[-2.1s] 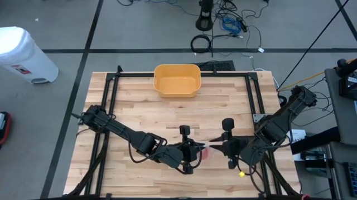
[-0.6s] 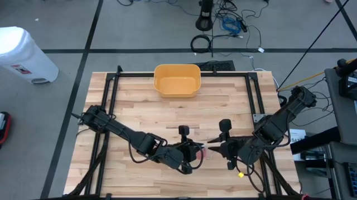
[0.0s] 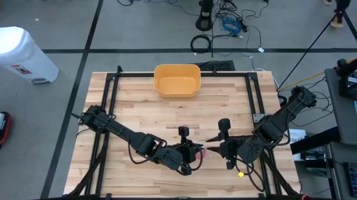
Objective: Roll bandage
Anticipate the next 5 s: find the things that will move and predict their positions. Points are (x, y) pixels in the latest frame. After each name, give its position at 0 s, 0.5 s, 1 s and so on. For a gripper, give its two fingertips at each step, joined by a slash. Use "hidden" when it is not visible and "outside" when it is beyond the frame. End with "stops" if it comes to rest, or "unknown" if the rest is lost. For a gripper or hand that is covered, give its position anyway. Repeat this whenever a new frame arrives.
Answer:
clear zip bag with bandage rolls: (198, 152) (197, 152) (198, 152) (198, 152) (199, 151) (195, 153) (193, 153) (193, 153) (193, 153) (191, 153) (188, 152)
robot's left gripper: (203, 144)/(203, 145) (203, 144)/(203, 145) (203, 143)/(203, 145) (203, 143)/(203, 145) (200, 142)/(201, 143) (198, 143)/(198, 145) (198, 143)/(199, 145) (198, 143)/(198, 145) (198, 143)/(198, 145) (197, 144)/(197, 145) (191, 142)/(192, 143)
robot's right gripper: (207, 148)/(206, 142) (204, 148)/(203, 144) (203, 146)/(203, 144) (203, 145)/(203, 145) (204, 144)/(204, 144) (205, 147)/(205, 146) (201, 147)/(200, 141) (200, 146)/(200, 146) stops

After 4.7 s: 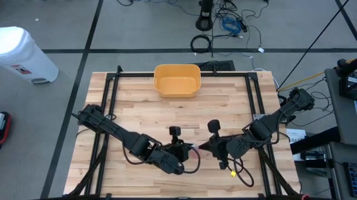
clear zip bag with bandage rolls: (190, 152) (187, 151) (185, 148) (185, 150) (183, 151) (180, 149) (181, 150) (181, 150) (185, 151) (187, 152) (183, 154)
robot's left gripper: (193, 143)/(194, 145) (191, 141)/(191, 143) (188, 139)/(188, 140) (186, 139)/(186, 141) (185, 139)/(186, 141) (185, 139)/(186, 141) (186, 139)/(186, 141) (185, 139)/(186, 141) (185, 139)/(186, 144) (186, 142)/(187, 148) (183, 148)/(183, 153)
robot's right gripper: (199, 147)/(199, 147) (201, 148)/(200, 146) (192, 149)/(190, 139) (192, 148)/(190, 139) (189, 145)/(188, 137) (185, 144)/(184, 140) (186, 145)/(185, 142) (185, 143)/(185, 143) (186, 145)/(186, 145) (185, 146)/(185, 146) (189, 149)/(189, 149)

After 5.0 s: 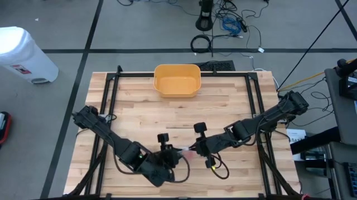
robot's left gripper: (183, 148)/(183, 153) (185, 147)/(186, 152) (187, 150)/(188, 155) (190, 148)/(190, 153) (190, 150)/(190, 151) (190, 150)/(190, 152) (190, 151)/(190, 152) (190, 151)/(190, 153) (190, 151)/(190, 153) (189, 152)/(190, 153) (188, 155)/(188, 157)
robot's right gripper: (189, 149)/(189, 149) (190, 152)/(190, 152) (191, 152)/(191, 152) (191, 152)/(191, 152) (191, 152)/(191, 152) (195, 154)/(194, 152) (192, 155)/(191, 150) stops

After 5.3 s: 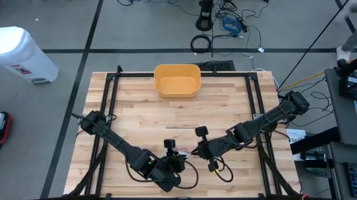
robot's right gripper: (191, 153)/(191, 153) (189, 160)/(187, 152) (187, 157)/(186, 155) (187, 156)/(187, 156) (187, 156)/(187, 156) (187, 154)/(187, 154) (188, 159)/(187, 157) (184, 156)/(182, 149) (183, 157)/(183, 155) stops

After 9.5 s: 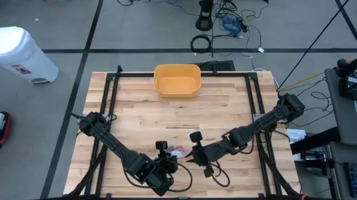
clear zip bag with bandage rolls: (175, 152) (175, 151) (175, 151) (175, 151) (177, 151) (180, 153) (186, 161) (188, 159) stops
robot's left gripper: (177, 156)/(177, 157) (178, 155)/(178, 157) (178, 155)/(178, 157) (178, 156)/(178, 157) (175, 156)/(175, 157) (172, 157)/(172, 158) (170, 158)/(170, 160) (169, 159)/(169, 160) (168, 160)/(168, 161) (167, 159)/(167, 162) (164, 158)/(165, 162)
robot's right gripper: (186, 159)/(185, 157) (180, 158)/(178, 150) (180, 157)/(179, 156) (182, 155)/(182, 155) (187, 154)/(187, 154) (193, 153)/(193, 153) (200, 153)/(200, 153) (204, 153)/(204, 153) stops

